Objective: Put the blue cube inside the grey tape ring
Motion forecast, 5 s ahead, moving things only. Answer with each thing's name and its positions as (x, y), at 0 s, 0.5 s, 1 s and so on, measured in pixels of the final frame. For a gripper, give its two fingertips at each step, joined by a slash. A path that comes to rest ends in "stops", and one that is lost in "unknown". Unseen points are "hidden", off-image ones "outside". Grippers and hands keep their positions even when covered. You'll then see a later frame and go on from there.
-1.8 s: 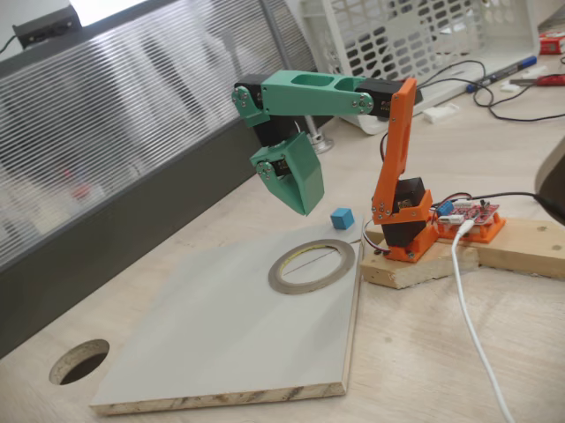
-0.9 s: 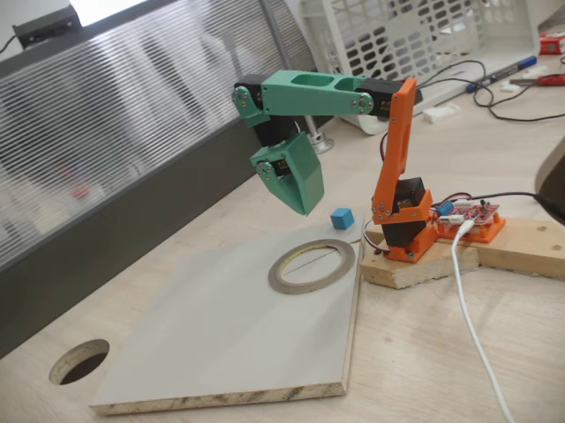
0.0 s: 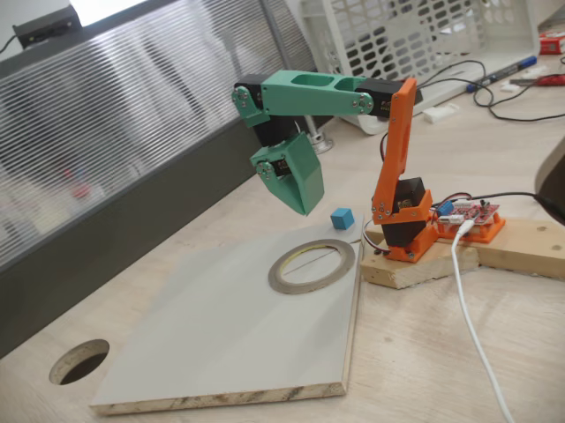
gripper: (323, 220)/(323, 219) (325, 216)/(325, 215) (349, 191)/(351, 191) (341, 200)/(342, 200) (340, 206)/(341, 205) (340, 205)/(341, 205) (345, 206)/(376, 188) (336, 190)/(410, 145) (338, 196)/(411, 148) (344, 206)/(414, 156) (352, 203)/(427, 155)

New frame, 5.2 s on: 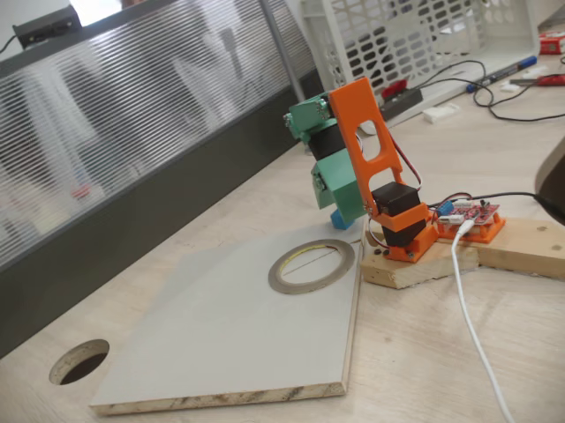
blue cube: (343, 219) (343, 219) (343, 219) (342, 219) (335, 204) (311, 206) (286, 208) (284, 216) (313, 246) (311, 255) (309, 255)
gripper: (352, 203)/(426, 155) (352, 203)/(426, 155) (359, 217)/(407, 190) (357, 221)/(372, 214) (348, 207)/(357, 203) (337, 183)/(346, 179) (293, 216)/(300, 211) (279, 233)/(285, 227) (318, 263)/(323, 257) (309, 271)/(314, 265) (309, 268)/(315, 262)

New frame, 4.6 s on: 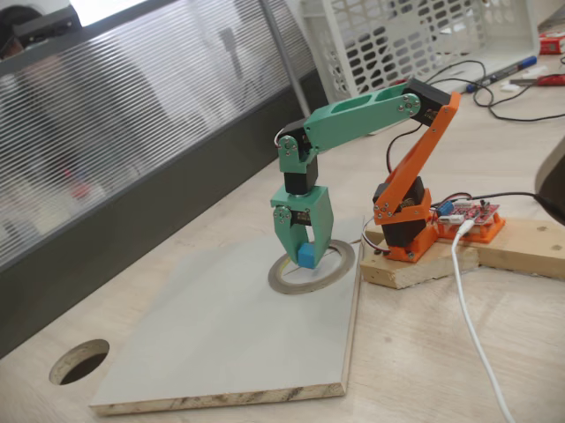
gripper: (308, 271)/(313, 265) (310, 267)/(315, 262) (310, 266)/(316, 261) (311, 266)/(316, 260) (310, 266)/(316, 260) (313, 256)/(349, 219) (316, 251)/(357, 207) (310, 213)/(353, 167) (307, 209)/(349, 161) (320, 222)/(340, 198) (320, 222)/(322, 220)

